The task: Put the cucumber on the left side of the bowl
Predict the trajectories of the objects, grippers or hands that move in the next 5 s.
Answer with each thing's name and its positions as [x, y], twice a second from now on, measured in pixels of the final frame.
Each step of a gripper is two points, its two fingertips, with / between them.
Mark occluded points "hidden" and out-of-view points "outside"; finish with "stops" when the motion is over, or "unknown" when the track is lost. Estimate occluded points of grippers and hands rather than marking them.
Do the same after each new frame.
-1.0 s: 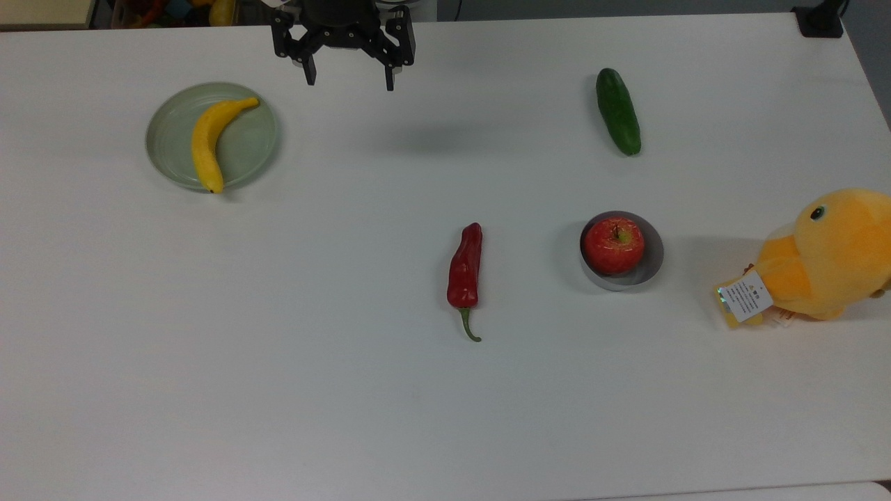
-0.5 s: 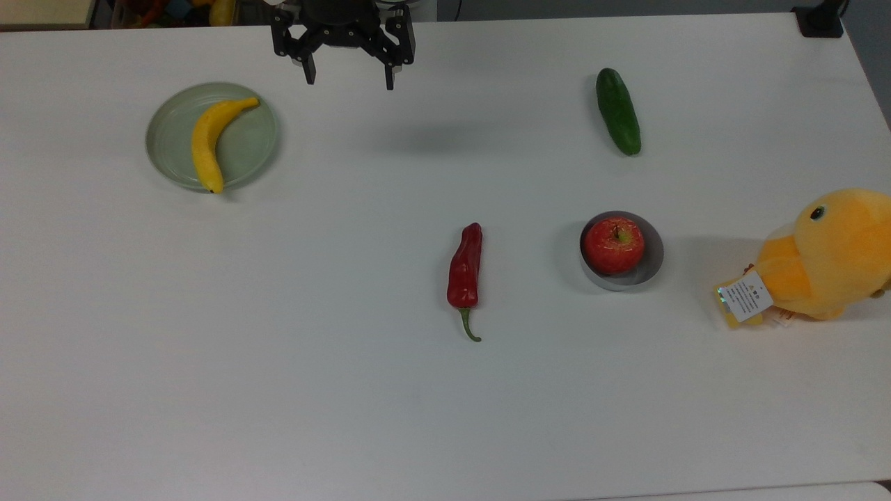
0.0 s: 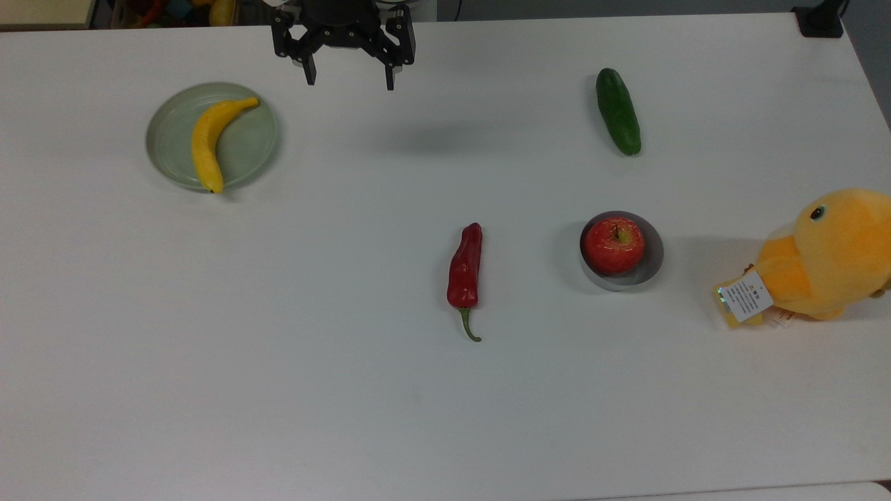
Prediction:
green cucumber: [618, 111] [618, 111] [618, 111] [618, 111] [617, 112] [613, 112] [610, 115] [639, 129] [669, 162] [674, 203] [677, 207]
gripper: [315, 82]/[389, 86] [357, 92]/[428, 92] [481, 101]/[547, 94] [573, 88]/[634, 81] [588, 92]/[642, 85] [576, 114]/[625, 107] [588, 119]/[613, 115] [613, 129]/[641, 125] [650, 166]/[682, 162] [659, 212]/[692, 208] [659, 217]/[691, 213]

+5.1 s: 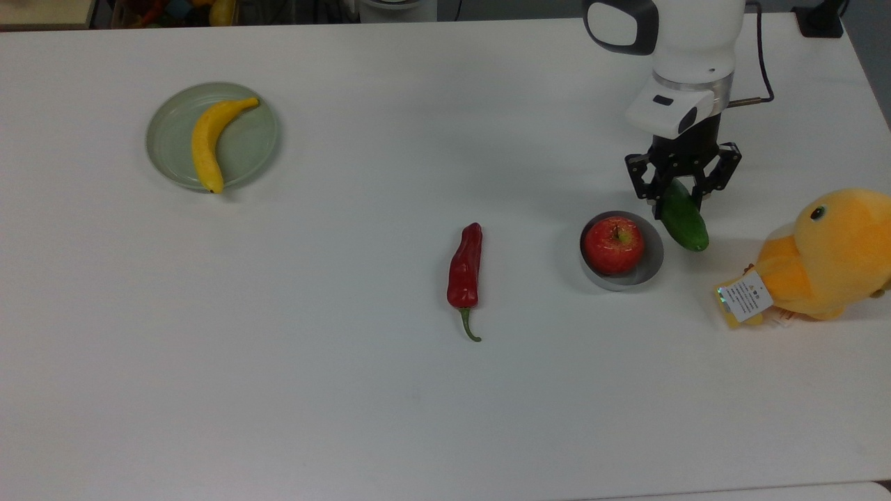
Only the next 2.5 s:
green cucumber: [678, 207] [683, 215] [686, 222] [697, 241] [678, 238] [678, 238]
gripper: [661, 217]/[693, 213] [668, 224]/[699, 219] [666, 226]/[698, 221] [659, 226]/[706, 218] [653, 209]/[720, 201] [533, 96]/[600, 105]

